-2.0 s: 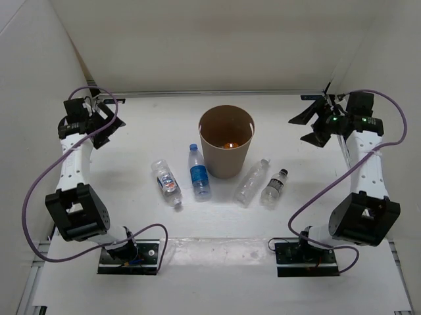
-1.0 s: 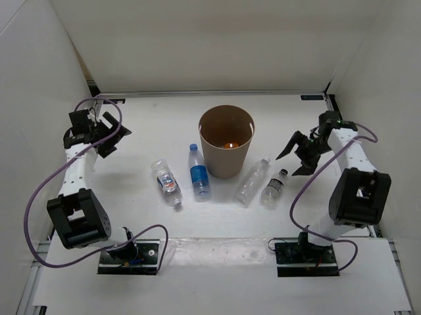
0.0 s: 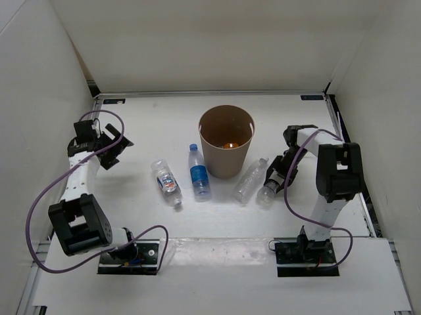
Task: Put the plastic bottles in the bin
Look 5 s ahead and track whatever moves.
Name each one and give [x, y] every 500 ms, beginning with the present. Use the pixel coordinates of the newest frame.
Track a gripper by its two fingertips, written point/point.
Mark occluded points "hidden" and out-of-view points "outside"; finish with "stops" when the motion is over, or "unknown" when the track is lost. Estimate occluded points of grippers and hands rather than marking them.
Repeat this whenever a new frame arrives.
small bottle with black label and cap: [272, 186] [274, 183] [264, 134] [248, 109] [243, 123] [234, 137] [226, 143] stops
clear unlabelled bottle: [251, 180] [251, 180] [251, 180] [251, 180] [251, 180] [251, 181] [251, 181] [251, 181] [251, 181] [253, 169] [257, 142]
robot's right gripper: [266, 185]/[276, 192] [269, 181]/[279, 188] [286, 105]/[297, 113] [239, 108]/[252, 108] [236, 124]/[249, 124] [268, 114]/[295, 116] [290, 143]/[307, 159] [251, 160]/[268, 172] [247, 172]/[264, 182] [249, 180]/[261, 187] [275, 140]/[288, 150]

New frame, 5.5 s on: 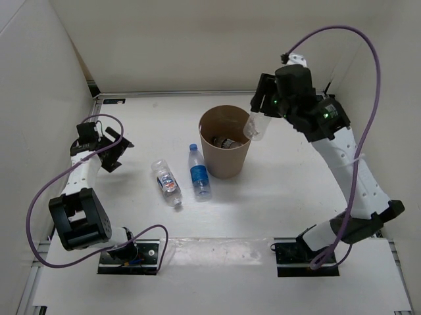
clear unlabelled bottle: [261, 117] [238, 115] [224, 128] stops
bottle with white, blue and orange label: [167, 183] [167, 183] [167, 183] [167, 183] [167, 183] [170, 182] [170, 181] [154, 121] [177, 90] [217, 93] [212, 118]
robot's left gripper: [120, 163]/[132, 146] [122, 163]/[133, 146] [123, 164]/[134, 146] [125, 158]/[135, 140] [152, 181]/[167, 167] [160, 180]/[177, 168] [166, 182]/[178, 173] [145, 114]/[160, 109] [168, 60]/[185, 59] [210, 89]/[225, 91] [205, 107]/[224, 109]
robot's right gripper: [253, 101]/[271, 104] [222, 100]/[240, 98] [228, 110]/[251, 113] [278, 92]/[298, 105] [277, 101]/[296, 113] [280, 110]/[301, 120] [284, 115]/[306, 125] [285, 115]/[306, 125] [290, 113]/[309, 126] stops

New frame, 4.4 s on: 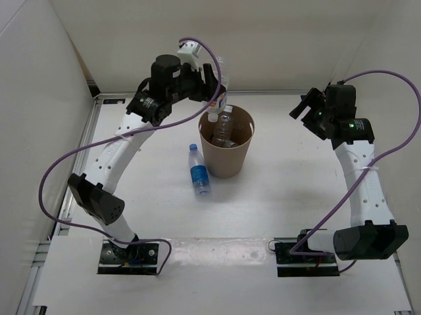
bottle with white, blue and orange label: [218, 89] [213, 114] [212, 120] stops
bottle with blue label and cap: [199, 173] [199, 173] [199, 173] [199, 173] [199, 173] [196, 174] [190, 174] [156, 146] [158, 44] [230, 68] [243, 97]
robot's left gripper: [209, 85]/[224, 87] [206, 105]/[225, 107] [155, 65]/[177, 61] [149, 144]/[164, 131] [173, 162]/[190, 152] [185, 166]/[201, 156] [188, 165]/[200, 158] [151, 140]/[159, 135] [141, 19]/[150, 15] [232, 50]/[240, 50] [247, 84]/[255, 85]
robot's right gripper: [292, 113]/[310, 127] [291, 114]/[309, 128] [290, 115]/[308, 129] [291, 117]/[309, 131] [294, 119]/[311, 134] [294, 124]/[311, 138] [292, 126]/[309, 140] [292, 123]/[306, 139] [291, 122]/[304, 139] [293, 123]/[306, 140] [292, 126]/[305, 142]

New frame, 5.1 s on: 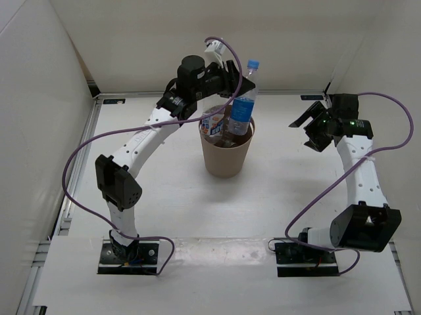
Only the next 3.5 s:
bottle with blue label and cap: [244, 100] [241, 123] stops
robot's left gripper: [246, 84]/[255, 85] [240, 90]/[257, 92] [164, 43]/[185, 40] [123, 136]/[142, 124] [103, 178]/[118, 161] [119, 146]/[133, 132] [115, 142]/[128, 128] unknown

